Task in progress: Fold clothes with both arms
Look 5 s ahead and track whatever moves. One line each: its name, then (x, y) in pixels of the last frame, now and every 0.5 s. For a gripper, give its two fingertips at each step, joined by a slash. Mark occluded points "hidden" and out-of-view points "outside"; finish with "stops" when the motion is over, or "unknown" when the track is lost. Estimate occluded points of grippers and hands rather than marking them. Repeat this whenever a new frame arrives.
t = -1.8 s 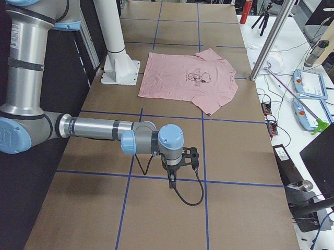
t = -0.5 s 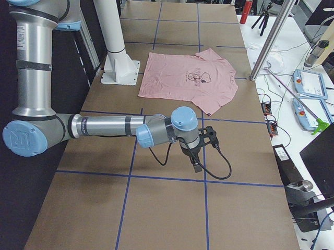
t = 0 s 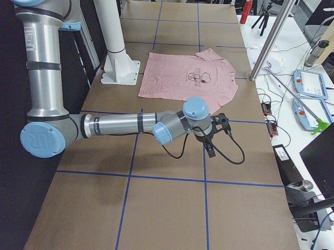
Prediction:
robot's left gripper: outside (212, 1)/(205, 5) (212, 1)/(205, 5) (212, 1)/(205, 5) (212, 1)/(205, 5) (212, 1)/(205, 5) (212, 1)/(205, 5) (212, 1)/(205, 5) (211, 1)/(204, 5) (212, 1)/(206, 5) (212, 14)/(207, 17)
robot's right gripper: (205, 139)/(211, 156) (213, 115)/(215, 130) (214, 105)/(213, 116) (215, 108)/(215, 115) (212, 110)/(212, 117) (211, 111)/(211, 117) (211, 112)/(211, 113) (215, 99)/(215, 99) (213, 86)/(213, 86) (213, 81)/(212, 87) (221, 82)/(222, 92)

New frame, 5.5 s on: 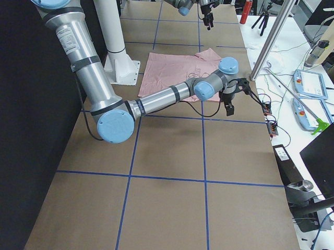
robot's left gripper: (212, 27)/(209, 30) (214, 39)/(213, 43) (215, 47)/(214, 50) (213, 49)/(212, 52) (213, 49)/(212, 52) (212, 50)/(212, 50) (212, 49)/(212, 49) (209, 56)/(209, 56) (210, 61)/(210, 62) (205, 52)/(203, 57) (190, 45)/(187, 49)
robot's right gripper: (224, 100)/(229, 113) (218, 112)/(224, 126) (218, 113)/(224, 126) (218, 113)/(224, 126) (218, 113)/(223, 127) (217, 114)/(223, 127) (218, 113)/(223, 127) (218, 113)/(223, 127) (218, 111)/(224, 125) (208, 96)/(210, 110) (176, 81)/(174, 93)

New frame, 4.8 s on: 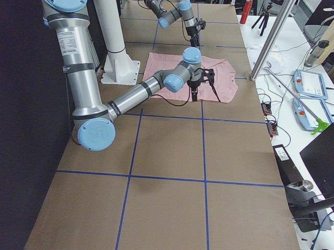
robot's left gripper: (196, 47)/(194, 51) (179, 45)/(176, 49) (163, 48)/(161, 52) (154, 52)/(153, 56) (151, 53)/(150, 57) stops
robot's right gripper: (191, 86)/(190, 99) (159, 80)/(156, 91) (148, 83)/(145, 92) (147, 83)/(144, 93) (147, 84)/(144, 93) (147, 84)/(144, 94) (147, 85)/(144, 94) (147, 85)/(144, 94) (147, 87)/(143, 96) (144, 91)/(142, 98) (144, 93)/(141, 99)

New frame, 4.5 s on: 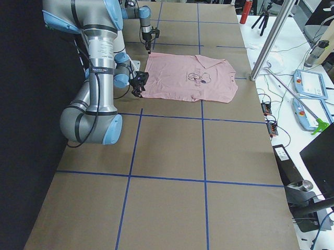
pink Snoopy t-shirt: (189, 78) (189, 78) (189, 78) (189, 78) (189, 78) (181, 76) (176, 75) (182, 77) (187, 79) (189, 79) (190, 79)
robot's left gripper: (150, 55)/(150, 55) (150, 55)/(150, 55) (150, 55)/(149, 55) (150, 55)/(149, 55) (149, 55)/(149, 55) (147, 49)/(147, 49) (146, 26)/(146, 26) (164, 30)/(164, 30) (187, 37)/(187, 37) (202, 45)/(202, 45) (208, 52)/(208, 52)
robot's right gripper: (144, 91)/(142, 98) (144, 93)/(141, 99) (142, 94)/(141, 99) (141, 96)/(140, 98) (141, 96)/(140, 96) (138, 87)/(138, 88) (131, 72)/(131, 72) (148, 72)/(148, 72) (178, 77)/(177, 77) (200, 86)/(200, 86) (211, 95)/(211, 95)

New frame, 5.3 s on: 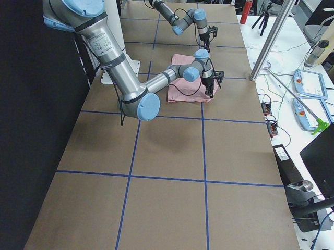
pink Snoopy t-shirt: (192, 79) (191, 79) (191, 79) (191, 79) (191, 79) (191, 79) (191, 79) (194, 77) (200, 73) (206, 68) (210, 66)
robot's left gripper: (209, 52)/(208, 54) (203, 46)/(201, 51) (184, 47)/(182, 51) (173, 55)/(172, 58) (173, 56)/(172, 58) (173, 57)/(173, 59) (174, 57)/(174, 57) (186, 51)/(186, 51) (209, 49)/(209, 49) (223, 46)/(223, 46) (223, 44)/(222, 48)
robot's right gripper: (213, 98)/(213, 99) (219, 96)/(219, 103) (216, 93)/(215, 103) (216, 93)/(215, 103) (216, 93)/(215, 104) (216, 94)/(215, 104) (216, 94)/(215, 104) (215, 94)/(214, 104) (215, 94)/(214, 104) (215, 93)/(214, 103) (210, 83)/(208, 93)

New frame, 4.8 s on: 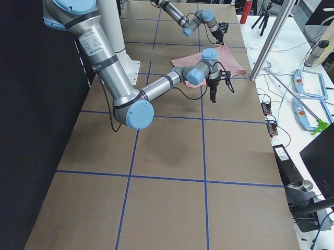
pink Snoopy t-shirt: (210, 66) (210, 66) (210, 67) (210, 67) (210, 67) (210, 67) (210, 67) (209, 67) (205, 70) (199, 74) (193, 78)
robot's left gripper: (224, 44)/(224, 46) (221, 43)/(219, 49) (219, 41)/(217, 48) (219, 41)/(216, 47) (219, 41)/(216, 47) (218, 41)/(216, 47) (218, 41)/(216, 47) (218, 41)/(216, 47) (218, 42)/(216, 48) (217, 43)/(215, 49) (206, 48)/(204, 52)
robot's right gripper: (213, 89)/(212, 99) (207, 77)/(205, 85) (204, 75)/(203, 81) (202, 78)/(201, 82) (201, 81)/(200, 85) (200, 82)/(199, 86) (200, 83)/(199, 85) (199, 83)/(198, 83) (183, 83)/(183, 84) (173, 88)/(173, 88) (171, 85)/(169, 91)

